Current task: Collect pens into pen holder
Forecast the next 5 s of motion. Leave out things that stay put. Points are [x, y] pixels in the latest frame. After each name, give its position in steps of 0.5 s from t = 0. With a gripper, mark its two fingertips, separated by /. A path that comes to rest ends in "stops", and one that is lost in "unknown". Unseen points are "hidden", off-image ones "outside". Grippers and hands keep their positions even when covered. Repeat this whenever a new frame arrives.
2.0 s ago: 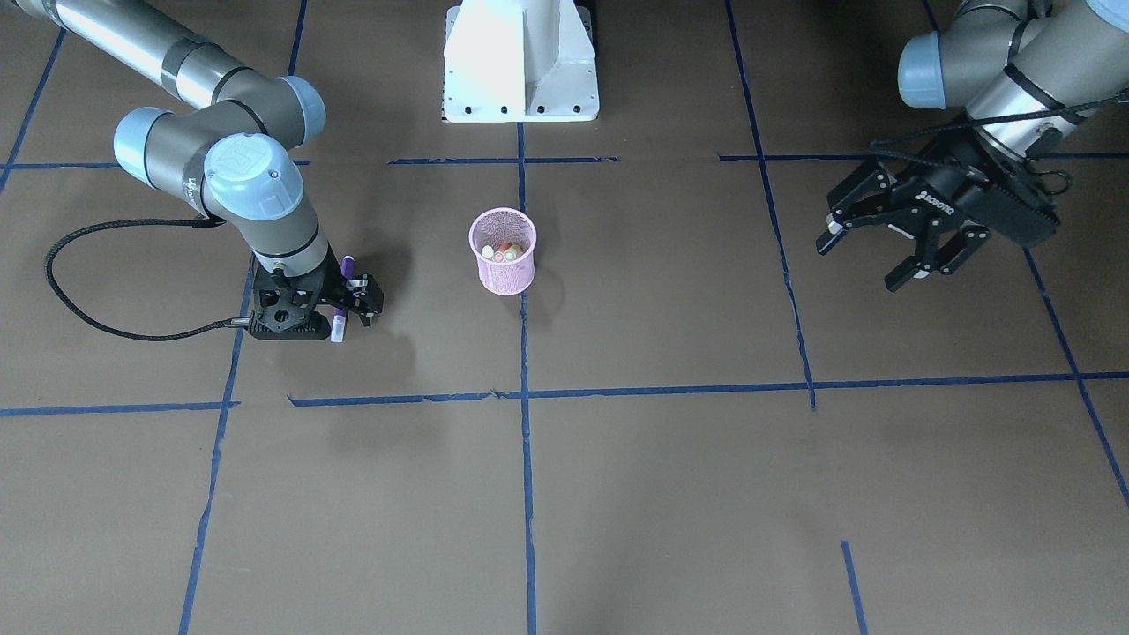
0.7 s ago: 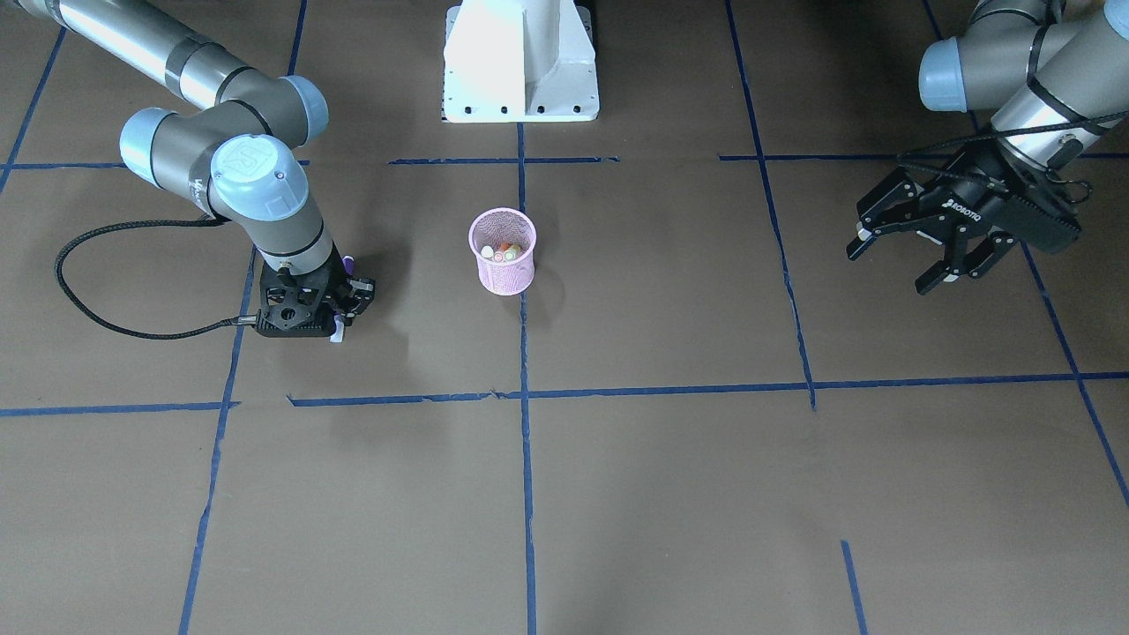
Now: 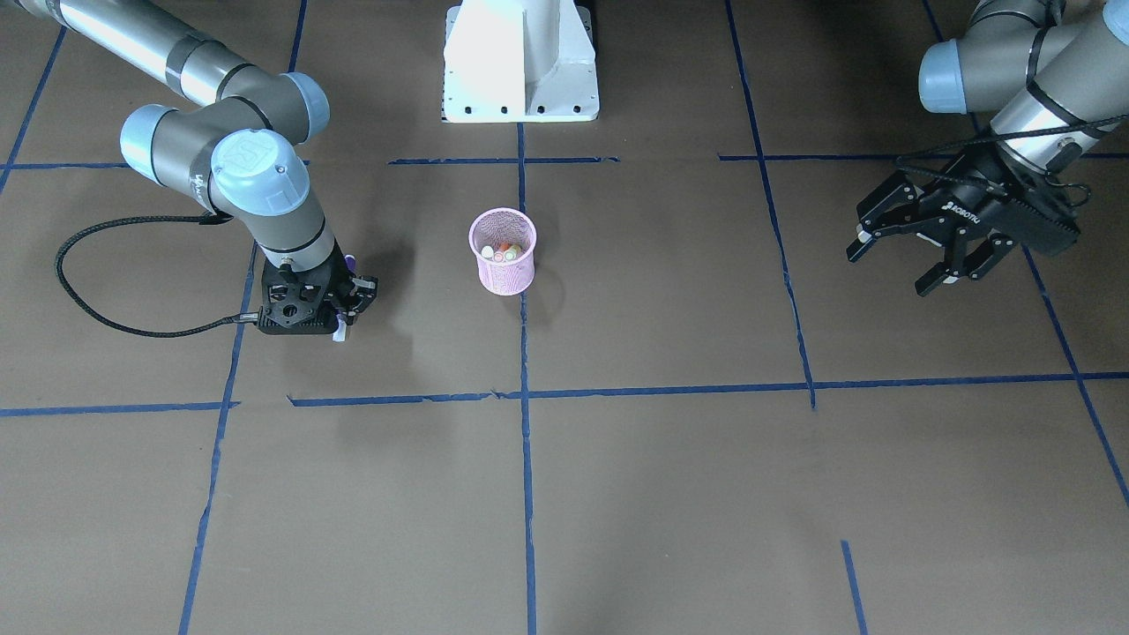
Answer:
purple pen: [344, 298] [374, 265] [408, 218] [471, 204] [502, 213] [514, 235] [515, 244] [514, 252] stops
robot's left gripper: [917, 290]/[854, 260] [949, 296]/[882, 271] [960, 301]/[893, 277] [967, 310]/[900, 287] [971, 315]/[904, 294] [972, 318]/[906, 297] [973, 322]/[907, 301] [973, 323]/[907, 302] [985, 324]/[918, 303] [1052, 323]/[981, 305] outside/[1094, 302]
robot's right gripper: [359, 320]/[347, 321] [382, 290]/[369, 293] [432, 233]/[418, 240] [493, 211]/[479, 219] [517, 227]/[504, 233] [526, 246]/[514, 252] [533, 238]/[520, 243] [550, 216]/[512, 234] [546, 179]/[482, 214] [432, 225]/[359, 257] [210, 324]/[131, 352]

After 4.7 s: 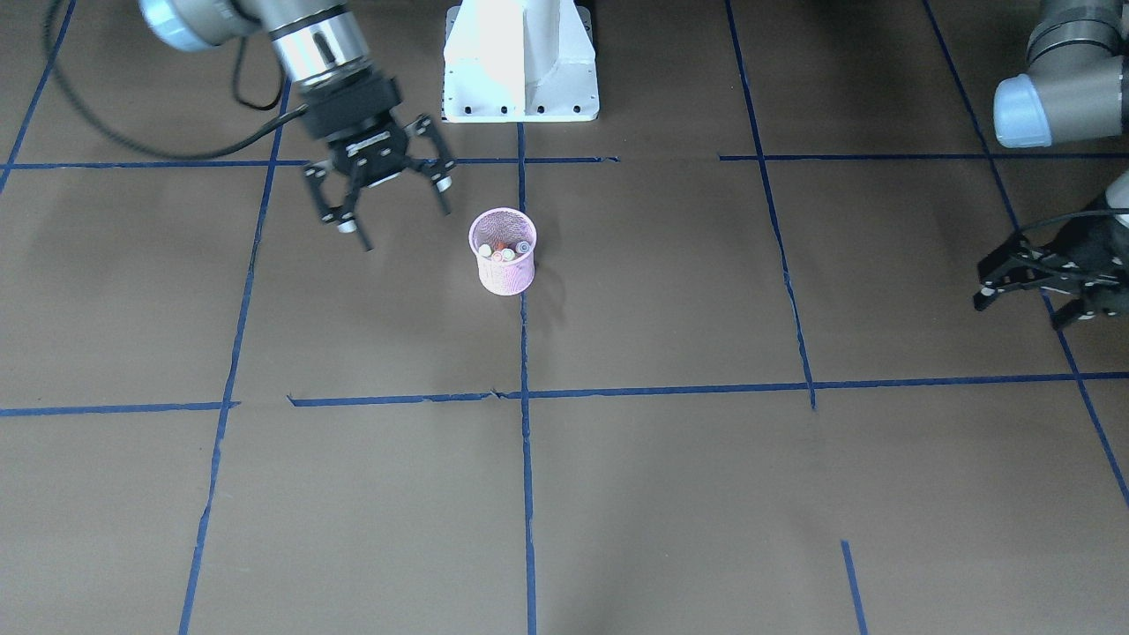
robot's left gripper: [1099, 318]/[1025, 303] outside outside outside outside outside outside outside outside stops
robot's right gripper: [342, 267]/[266, 297] [111, 358]/[31, 386] outside outside outside outside outside outside outside outside outside

